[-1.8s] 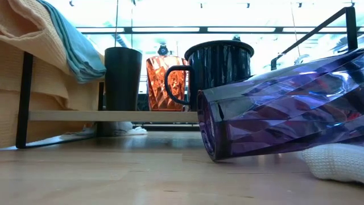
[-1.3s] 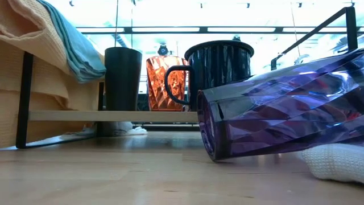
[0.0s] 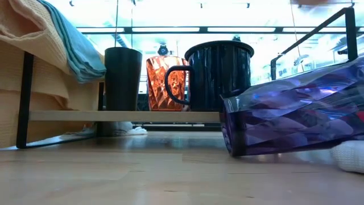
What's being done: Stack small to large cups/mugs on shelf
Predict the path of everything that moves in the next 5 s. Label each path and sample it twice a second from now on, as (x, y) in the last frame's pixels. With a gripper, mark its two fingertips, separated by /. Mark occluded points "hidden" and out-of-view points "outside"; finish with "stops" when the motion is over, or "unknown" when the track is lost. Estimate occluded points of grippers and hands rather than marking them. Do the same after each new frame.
pink cup: (313, 1) hidden hidden hidden hidden (156, 0) (180, 8) hidden hidden hidden hidden

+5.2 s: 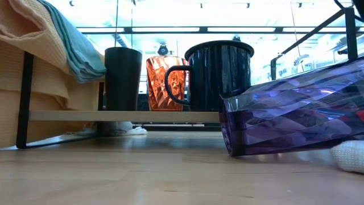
pink cup: hidden hidden (148, 23) (150, 30) (152, 36) (158, 42) (158, 40) (148, 45) (149, 50) (155, 52) (150, 54)
robot's right gripper: outside outside outside outside (137, 2)/(137, 3) (141, 5)/(141, 6) (143, 5)/(143, 5) (127, 9)/(127, 9) (131, 10)/(131, 10) (137, 21)/(137, 21) (137, 25)/(140, 26)

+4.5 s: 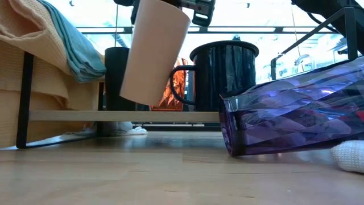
pink cup: (155, 52) (150, 54) (145, 57) (140, 58) (136, 59) (128, 60) (118, 62) stops
robot's right gripper: (137, 21)/(137, 21) (137, 25)/(140, 26) (129, 22)/(136, 25) (129, 27)/(136, 30) (123, 27)/(129, 30) (112, 20)/(119, 25) (111, 14)/(119, 19) (114, 12)/(120, 15) (117, 14)/(117, 15) (118, 16)/(118, 17) outside

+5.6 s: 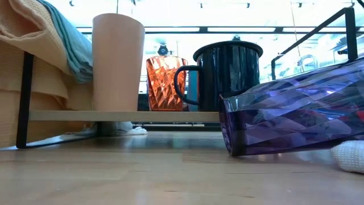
pink cup: (118, 62) (118, 62) (118, 62) (118, 62) (118, 62) (118, 62) (118, 62) (120, 62) (122, 62) (131, 61) (141, 60)
orange faceted cup: (167, 83) (167, 83) (167, 83) (167, 83) (167, 83) (167, 83) (167, 83) (167, 83) (167, 83) (171, 83) (174, 84)
robot's left gripper: outside outside (93, 2)/(92, 1) (94, 16)/(93, 15) (94, 31)/(93, 30) (90, 44)/(89, 43) (87, 43)/(85, 41) (95, 43)/(88, 35) (104, 47)/(94, 34) (112, 66)/(103, 54) (121, 62)/(113, 49)

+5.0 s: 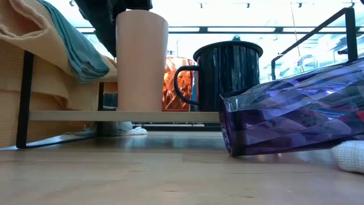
pink cup: (141, 60) (145, 61) (149, 61) (152, 61) stops
robot's left gripper: (121, 62)/(113, 49) (127, 58)/(120, 45) (128, 60)/(122, 48) (117, 48)/(108, 33) outside outside outside outside outside outside outside

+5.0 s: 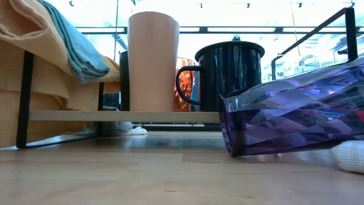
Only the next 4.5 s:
pink cup: (152, 61) (152, 61) (152, 61) (152, 61) (152, 61) (152, 61) (152, 61) (152, 61) (157, 65) (161, 68)
purple faceted tumbler: (307, 110) (307, 110) (307, 110) (307, 110) (307, 110) (307, 110) (304, 111) (300, 112) (300, 111) (307, 108)
dark enamel mug: (227, 76) (227, 76) (227, 76) (227, 76) (227, 76) (227, 76) (227, 76) (227, 76) (226, 80) (224, 84)
white knit sock: (351, 156) (351, 156) (351, 156) (351, 156) (351, 156) (351, 156) (351, 157) (351, 157) (353, 158) (361, 155)
wooden shelf with black frame: (189, 102) (189, 102) (189, 102) (189, 102) (189, 102) (189, 102) (189, 102) (189, 102) (185, 105) (182, 108)
blue towel: (77, 44) (77, 44) (77, 44) (77, 44) (77, 44) (77, 44) (77, 44) (77, 44) (84, 47) (89, 50)
robot's right gripper: outside outside outside outside outside outside outside (363, 79)/outside outside outside

